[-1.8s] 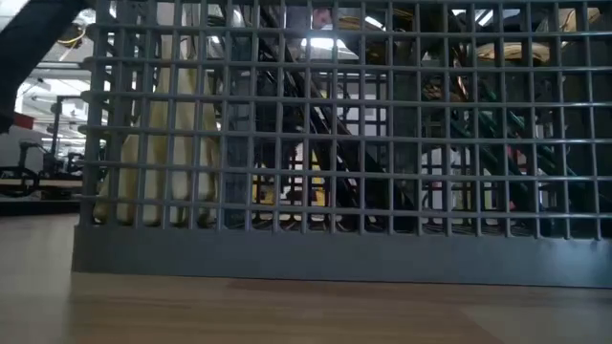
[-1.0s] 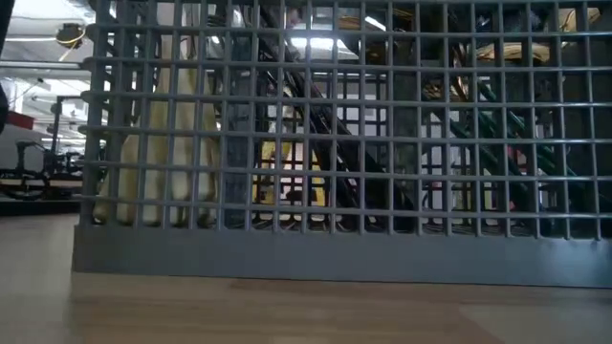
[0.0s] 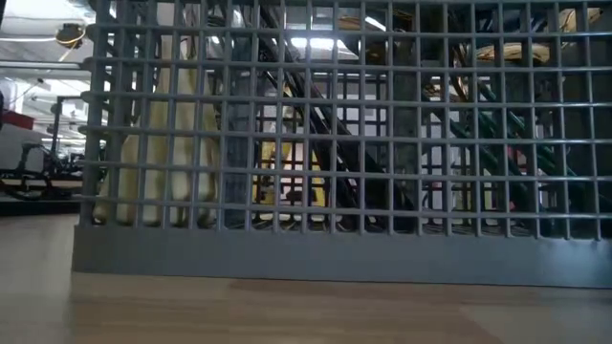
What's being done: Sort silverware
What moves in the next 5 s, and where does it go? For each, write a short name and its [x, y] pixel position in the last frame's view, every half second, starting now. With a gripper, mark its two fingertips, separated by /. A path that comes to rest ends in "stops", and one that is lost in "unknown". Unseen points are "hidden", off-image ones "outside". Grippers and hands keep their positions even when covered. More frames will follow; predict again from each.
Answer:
black robot gripper: outside outside outside [97, 217]/[117, 204] [106, 233]/[126, 219] [115, 224]/[131, 216] [120, 201]/[135, 195] [143, 119]/[158, 113] outside outside outside

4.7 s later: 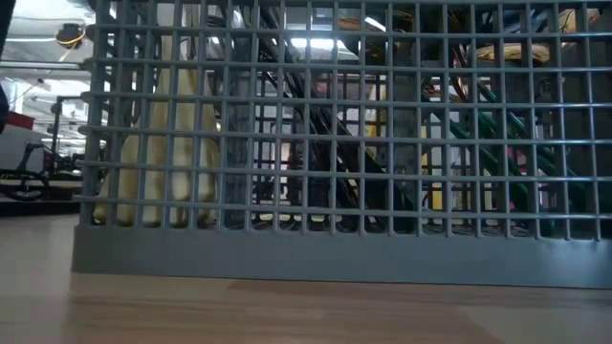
black-handled utensil: hidden hidden hidden [302, 43] [314, 67] [327, 91] [330, 96] stops
black robot gripper: outside outside outside outside outside outside [273, 199]/[308, 199] [275, 213]/[312, 213] [275, 217]/[309, 217] [268, 216]/[292, 216] [225, 214]/[241, 214]

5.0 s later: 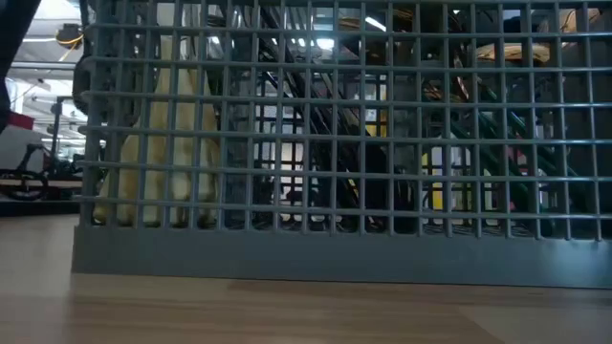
black robot gripper: [225, 214]/[241, 214] [212, 210]/[228, 210] [229, 199]/[244, 199] [235, 167]/[250, 166] [224, 101]/[238, 98] [213, 51]/[227, 46] [204, 30]/[218, 25] [203, 23]/[216, 18] [203, 21]/[216, 17] outside outside

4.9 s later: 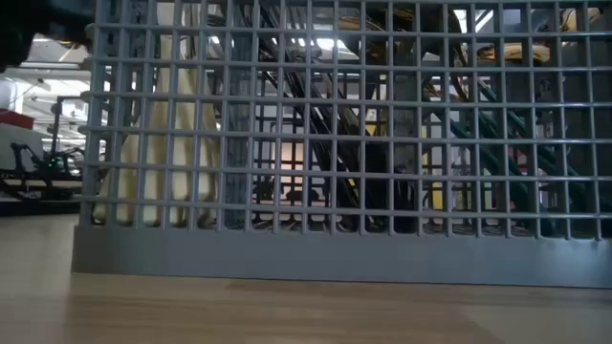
cream-handled utensil: hidden hidden hidden [176, 43] [170, 80] [165, 98] stops
black robot gripper: outside outside outside outside outside outside outside outside [161, 119]/[182, 100] [148, 148]/[174, 134] [142, 163]/[168, 151]

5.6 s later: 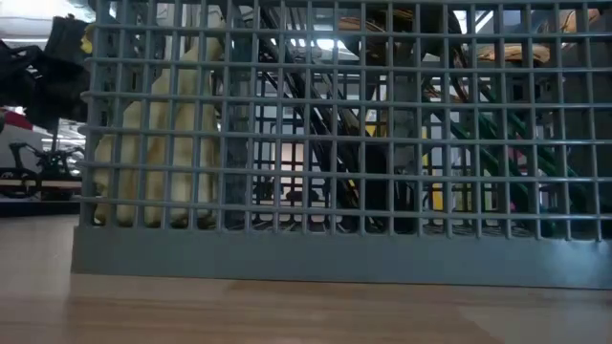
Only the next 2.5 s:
black robot gripper: [134, 182]/[161, 172] [127, 199]/[155, 191] [122, 213]/[150, 205] [120, 219]/[146, 213] [120, 220]/[142, 214] [120, 220]/[135, 216]

